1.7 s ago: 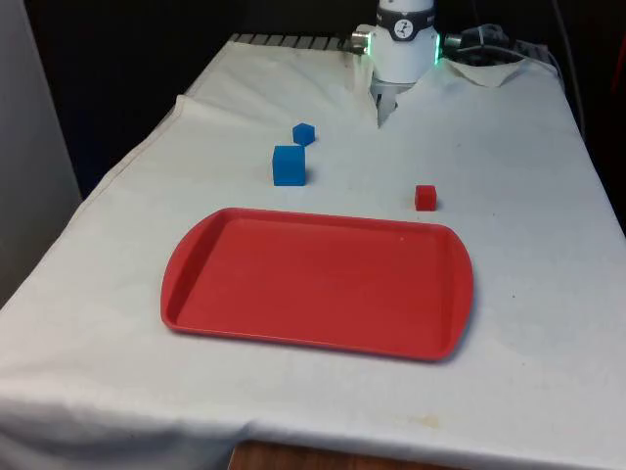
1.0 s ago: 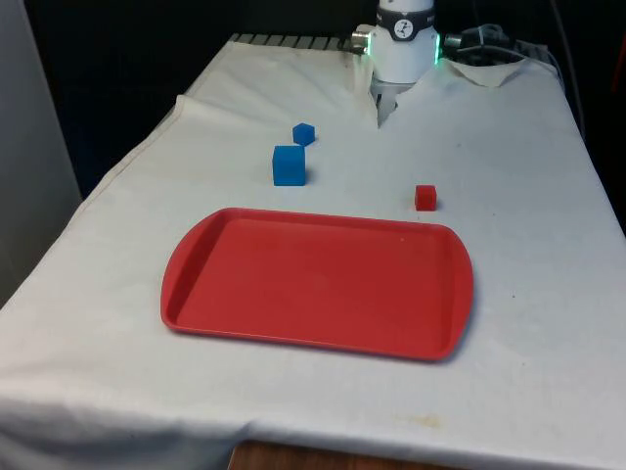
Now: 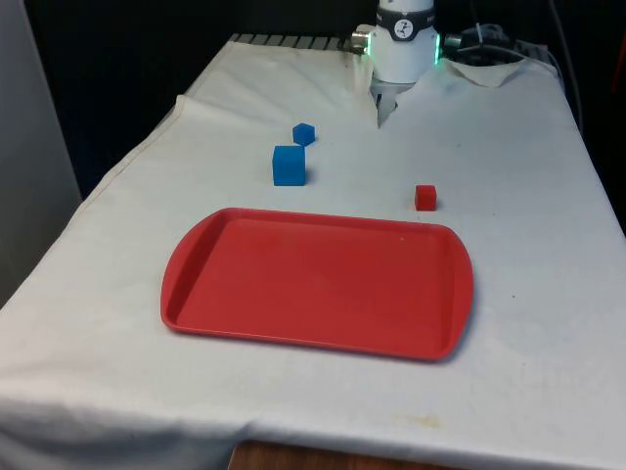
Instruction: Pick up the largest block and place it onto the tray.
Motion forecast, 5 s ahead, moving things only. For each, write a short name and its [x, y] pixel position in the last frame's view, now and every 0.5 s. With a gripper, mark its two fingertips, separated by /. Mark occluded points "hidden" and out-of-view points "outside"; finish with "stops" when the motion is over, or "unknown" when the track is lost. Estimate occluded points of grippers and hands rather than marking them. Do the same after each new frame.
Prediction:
black robot gripper: outside outside [271, 20]/[340, 19] [258, 30]/[327, 29] [243, 44]/[309, 43] [241, 60]/[306, 62] [249, 84]/[311, 88] [258, 107]/[317, 111] [267, 128]/[325, 130] [265, 141]/[322, 144] [260, 151]/[316, 155]

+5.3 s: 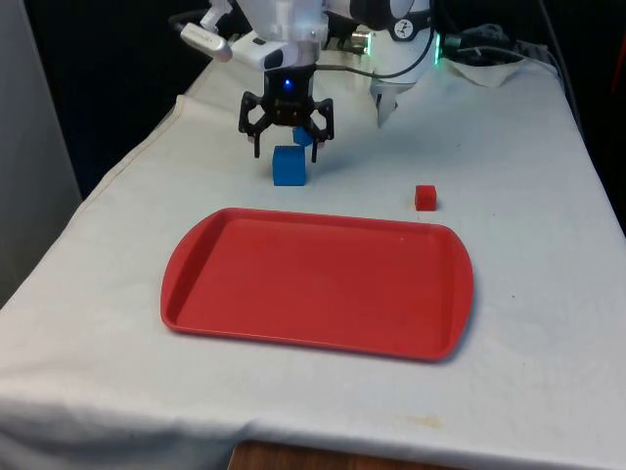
large blue cube: [289, 165] [287, 165] [285, 165] [283, 163] [281, 160] [287, 167] [293, 193] [299, 220] [308, 241] [314, 253] [313, 258]
black robot gripper: [257, 158]/[314, 163] [264, 168]/[309, 172] [268, 172]/[304, 176] [265, 171]/[303, 174] [262, 170]/[303, 172] [266, 177]/[310, 179] [272, 203]/[316, 205] [277, 229]/[322, 231] [285, 251]/[330, 253] [288, 258]/[343, 258] [282, 254]/[353, 252]

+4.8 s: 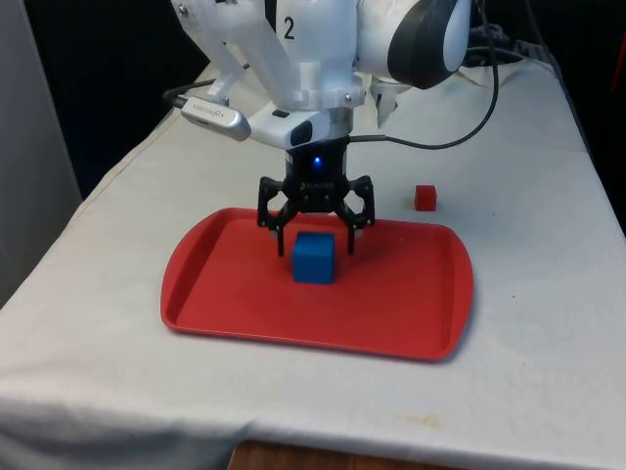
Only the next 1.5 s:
black robot gripper: [281, 257]/[351, 255] [284, 250]/[356, 248] [294, 223]/[371, 219] [300, 190]/[381, 185]

